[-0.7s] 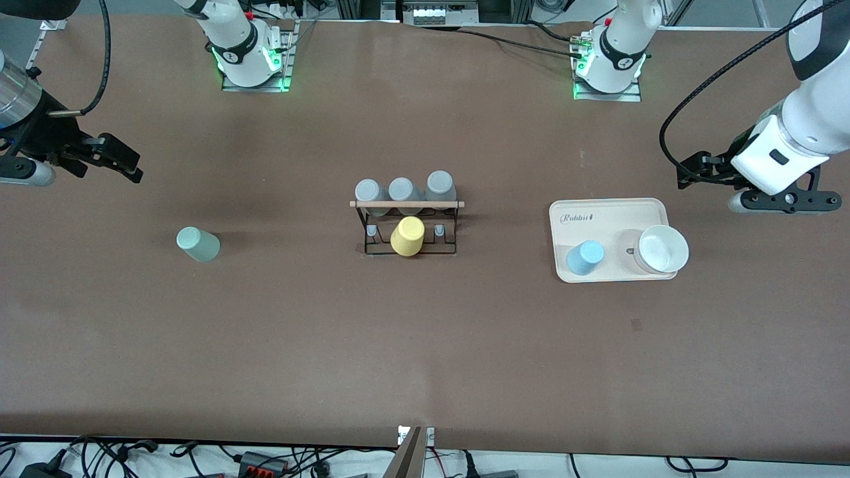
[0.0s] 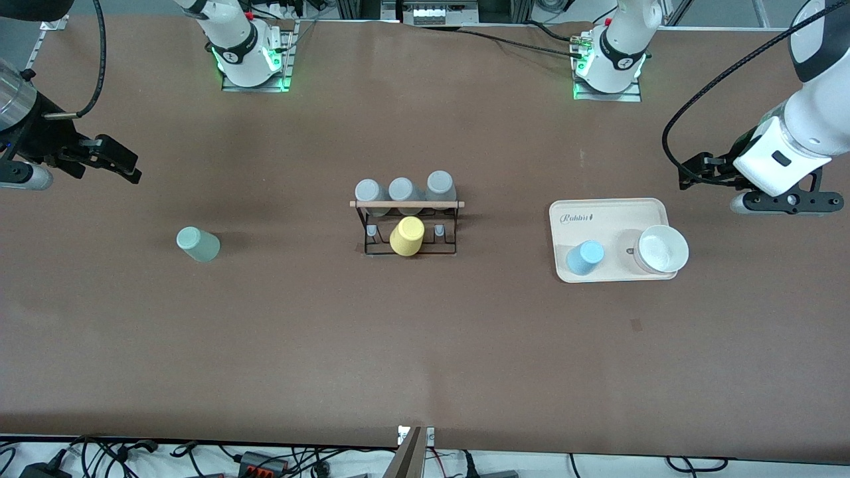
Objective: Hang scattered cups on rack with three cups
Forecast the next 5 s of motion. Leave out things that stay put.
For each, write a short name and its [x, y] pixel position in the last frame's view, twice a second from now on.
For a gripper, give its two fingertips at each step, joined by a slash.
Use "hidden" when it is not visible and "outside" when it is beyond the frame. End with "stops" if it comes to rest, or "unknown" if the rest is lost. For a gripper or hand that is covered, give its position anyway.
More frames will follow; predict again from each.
light blue cup: [584, 258] [584, 258] [584, 258] [584, 258] [584, 258] [584, 258] [584, 258] [572, 254] [521, 238] [468, 226] [447, 227]
robot's left gripper: [681, 185]/[733, 186] [667, 200]/[717, 201] [598, 243]/[639, 248] [572, 252]/[608, 257] [563, 252]/[597, 257] [568, 251]/[602, 256] [572, 251]/[597, 255] [568, 249]/[594, 253] [514, 233]/[540, 229] [454, 228]/[478, 218] [437, 227]/[461, 217]
robot's right gripper: [84, 174]/[135, 179] [86, 177]/[137, 182] [92, 190]/[140, 196] [106, 201]/[152, 207] [110, 213]/[154, 219] [123, 237]/[164, 241] [145, 244]/[184, 247] [161, 250]/[196, 252] [173, 246]/[207, 247] [175, 245]/[207, 246] [178, 245]/[200, 245]

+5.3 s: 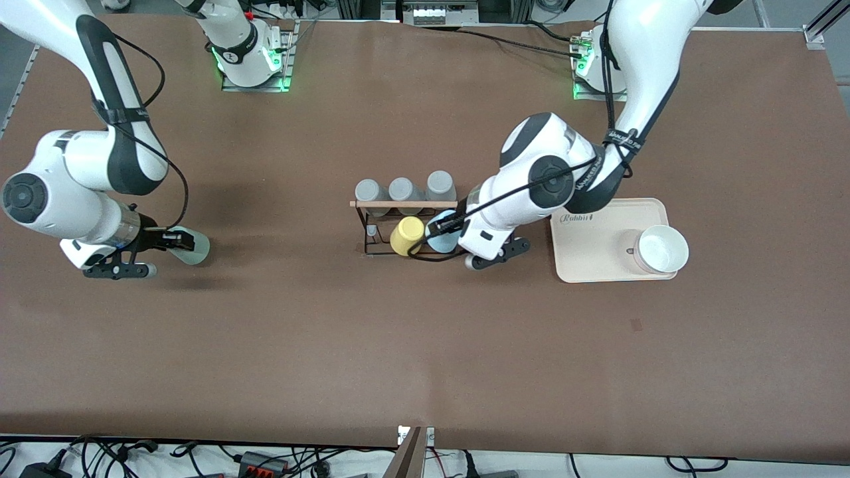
pale green cup: [189, 246] [189, 243] [213, 239] [228, 236] [272, 229] [308, 231] [343, 235] [372, 238] stops
robot's left gripper: [434, 231]/[458, 222] [430, 229]/[455, 222] [433, 232]/[458, 225] [479, 252]/[516, 239] [598, 243]/[642, 237] [655, 200]/[704, 199] [651, 192]/[699, 192] [672, 195]/[721, 195] [678, 192]/[729, 192] stops
robot's right gripper: [166, 247]/[190, 247] [163, 246]/[189, 246] [186, 241]/[213, 243] [203, 237]/[231, 241] [245, 229]/[273, 233] [317, 222]/[345, 226] [348, 230]/[374, 236] [353, 236]/[378, 241] [356, 237]/[383, 242] [341, 244]/[380, 250] [196, 251]/[242, 262]

